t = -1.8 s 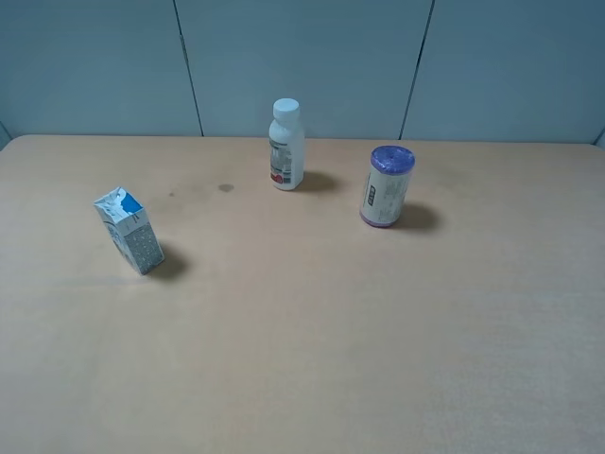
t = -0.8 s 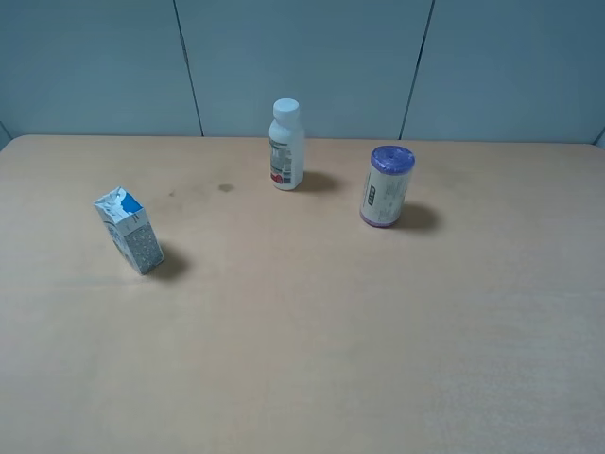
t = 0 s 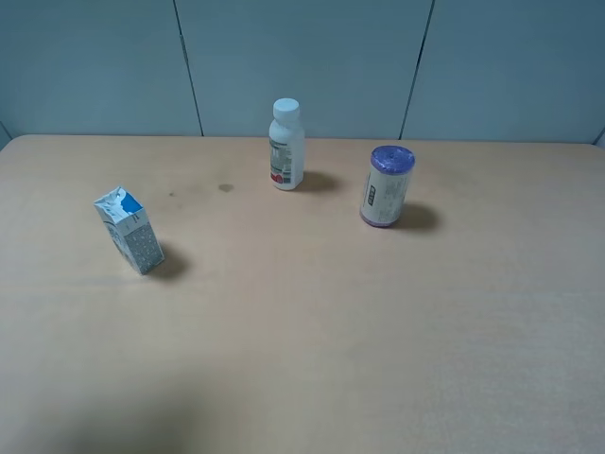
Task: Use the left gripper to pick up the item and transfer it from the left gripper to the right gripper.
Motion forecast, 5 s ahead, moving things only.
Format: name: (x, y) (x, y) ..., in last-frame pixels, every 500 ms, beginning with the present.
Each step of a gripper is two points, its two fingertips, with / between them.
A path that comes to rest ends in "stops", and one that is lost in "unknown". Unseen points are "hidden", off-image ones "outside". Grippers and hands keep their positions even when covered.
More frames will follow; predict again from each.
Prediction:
blue and white milk carton: (130, 231) (130, 231) (130, 231) (130, 231) (130, 230) (134, 220) (139, 204) (145, 188) (161, 174) (176, 160) (231, 178)
left gripper: outside (0, 214)/(57, 174) (44, 218)/(118, 182) (80, 231)/(155, 196) (109, 237)/(166, 204) (122, 226)/(167, 198) (125, 210)/(164, 188) (129, 193)/(162, 177) (145, 173)/(174, 166) (161, 154)/(185, 154) (220, 162)/(234, 177)

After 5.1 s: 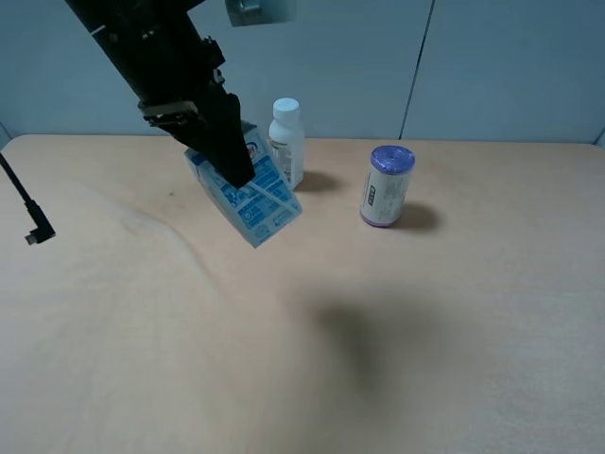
blue and white milk carton: (243, 184) (289, 167) (336, 151) (356, 154) (357, 162) (358, 162) (360, 162) (361, 164) (361, 166) stops
left gripper: (233, 166)/(245, 184) (278, 151)/(285, 174) (322, 136)/(326, 163) (340, 129)/(339, 168) (343, 130)/(336, 176) (344, 129)/(337, 177) (348, 121)/(341, 175) (351, 107)/(344, 175) (342, 90)/(332, 170) (328, 72)/(315, 163) (279, 71)/(269, 171)
right gripper: outside outside (601, 251)/(603, 170) (492, 234)/(531, 154) (393, 213)/(438, 135) (345, 219)/(391, 137) (343, 208)/(374, 152) (348, 202)/(372, 158) (349, 203)/(372, 160) stops

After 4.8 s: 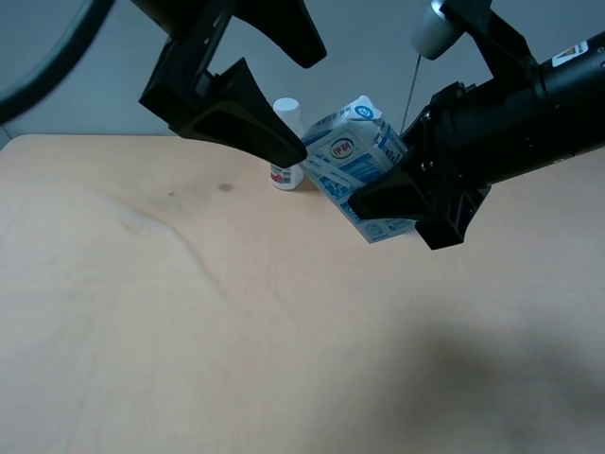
blue and white milk carton: (360, 170) (359, 172) (359, 173) (358, 174) (358, 174) (358, 169) (357, 166) (358, 166) (385, 174) (429, 207) (464, 249)
left gripper: (319, 61)/(302, 159) (195, 94)/(197, 198) (72, 128)/(91, 237) outside outside outside outside outside outside outside outside
right gripper: (350, 205)/(372, 163) (350, 207)/(373, 164) (350, 208)/(373, 166) (350, 209)/(373, 166) (350, 209)/(373, 166) (350, 204)/(373, 162) (349, 201)/(372, 160) (349, 199)/(374, 160) (367, 202)/(396, 167) (407, 232)/(437, 201) (442, 272)/(473, 243)

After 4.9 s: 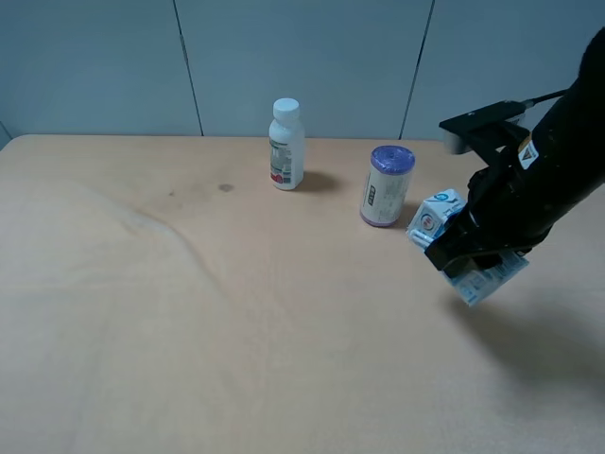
blue and white milk carton: (467, 247) (451, 262) (434, 277) (426, 279) (424, 302) (423, 309) stops
right gripper: (444, 270)/(475, 240) (432, 284)/(462, 256) (419, 299)/(448, 272) (413, 301)/(441, 274) (405, 315)/(462, 271) (406, 299)/(473, 252) (462, 267)/(527, 219) (532, 234)/(592, 182) outside outside outside

